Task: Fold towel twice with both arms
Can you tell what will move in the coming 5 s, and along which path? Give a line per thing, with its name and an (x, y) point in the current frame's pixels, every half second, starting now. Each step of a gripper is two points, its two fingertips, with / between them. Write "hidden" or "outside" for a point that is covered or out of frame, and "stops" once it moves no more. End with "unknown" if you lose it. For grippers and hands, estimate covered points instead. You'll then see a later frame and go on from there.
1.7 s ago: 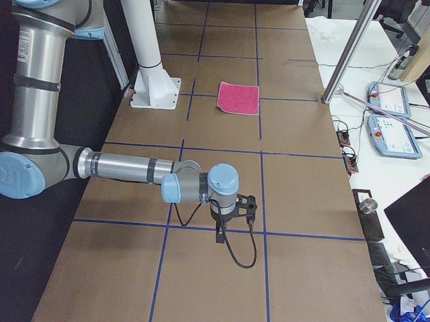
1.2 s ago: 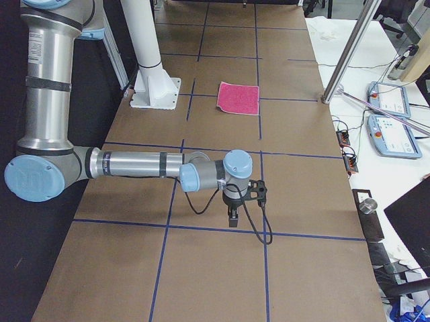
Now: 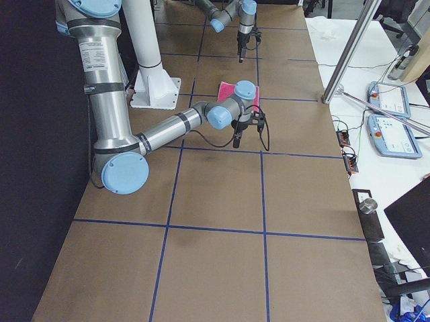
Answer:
robot's left gripper: (237, 57)/(239, 64) (224, 70)/(228, 78) (219, 74)/(224, 82) (218, 74)/(222, 83) (220, 75)/(223, 84) (222, 75)/(225, 84) (222, 76)/(225, 85) (222, 78)/(224, 86) (221, 78)/(224, 86) (221, 80)/(223, 86) (222, 83)/(223, 85)
robot's right gripper: (237, 130)/(234, 145) (222, 112)/(218, 124) (219, 103)/(214, 114) (221, 100)/(217, 111) (223, 101)/(219, 111) (226, 101)/(222, 112) stops

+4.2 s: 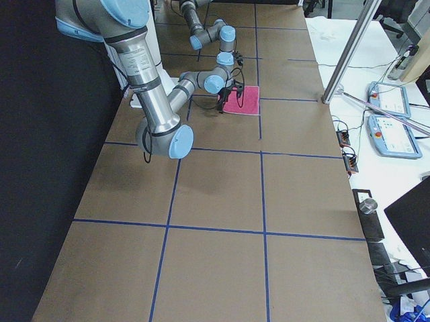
robot's right gripper: (226, 102)/(221, 113) (226, 102)/(221, 112) (226, 101)/(222, 112) (226, 101)/(222, 112) (225, 103)/(220, 113) (223, 104)/(217, 114) (222, 106)/(218, 114) (221, 107)/(218, 112) (220, 108)/(218, 111) stops

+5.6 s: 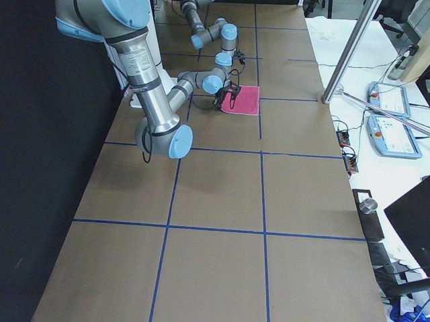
pink and grey towel: (239, 99) (241, 98) (243, 98) (244, 98) (246, 98) (247, 98) stops
robot's left gripper: (224, 83)/(224, 84) (228, 82)/(228, 82) (233, 80)/(233, 80) (235, 80)/(235, 80) (239, 80)/(239, 80) (244, 82)/(244, 82) (247, 81)/(247, 81) (250, 81)/(250, 81) (250, 82)/(251, 82) (250, 78)/(254, 83) (254, 66)/(258, 73)
robot's right gripper: (219, 108)/(219, 108) (224, 106)/(224, 107) (228, 105)/(228, 105) (233, 106)/(233, 106) (237, 107)/(237, 107) (240, 108)/(240, 108) (246, 107)/(246, 107) (250, 108)/(250, 108) (251, 109)/(251, 109) (257, 106)/(252, 114) (268, 112)/(262, 124)

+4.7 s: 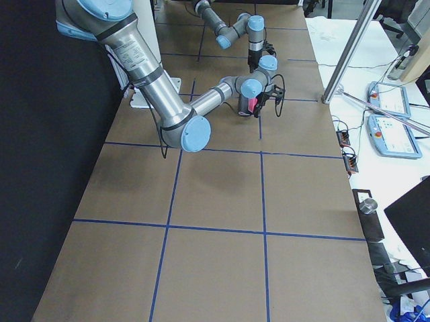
robot's left gripper: (252, 73)/(257, 80) (254, 63)/(257, 69) (250, 69)/(252, 74) (242, 79)/(242, 83) (241, 82)/(241, 85) (243, 82)/(244, 85) (244, 82)/(245, 85) (243, 83)/(245, 86) stops
robot's right gripper: (263, 106)/(257, 117) (269, 118)/(264, 131) (268, 126)/(264, 140) stops

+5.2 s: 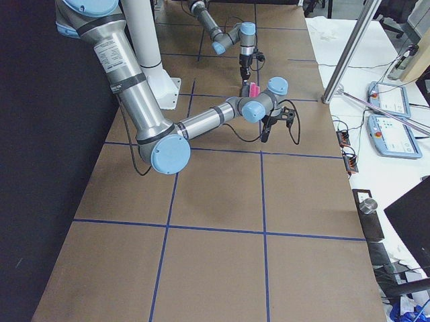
pink and grey towel: (249, 99) (250, 99) (250, 100) (250, 103) (250, 106) (250, 107) (250, 107) (250, 107) (250, 107) hidden hidden
robot's left gripper: (244, 85)/(244, 85) (247, 85)/(247, 85) (249, 86)/(249, 86) (249, 93)/(249, 93) (249, 99)/(249, 99) (248, 103)/(248, 104) (245, 105)/(245, 106) (244, 102)/(244, 107) (251, 84)/(250, 92) (265, 50)/(263, 56) (268, 22)/(266, 28)
robot's right gripper: (266, 128)/(263, 141) (266, 128)/(263, 142) (266, 129)/(263, 143) (266, 135)/(264, 149) (263, 145)/(264, 160) (262, 150)/(262, 166) (261, 152)/(261, 168) (262, 152)/(261, 168) (265, 148)/(265, 165) (273, 145)/(275, 162) (271, 152)/(277, 170)

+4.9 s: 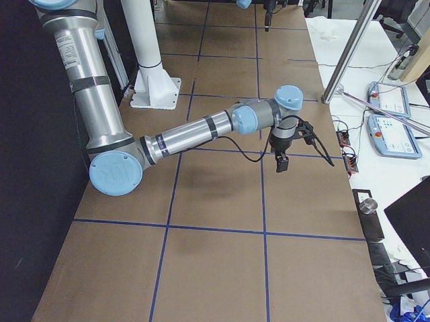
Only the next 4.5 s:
robot's left gripper: (269, 27)/(266, 33) (266, 6)/(264, 12) outside outside outside outside stops
robot's right gripper: (273, 152)/(279, 170) (264, 151)/(270, 169) (256, 160)/(261, 179) (248, 169)/(251, 188) (243, 169)/(246, 189) (240, 171)/(242, 191) (234, 177)/(236, 197) (224, 187)/(224, 208) (221, 211)/(221, 233) (226, 221)/(226, 243)

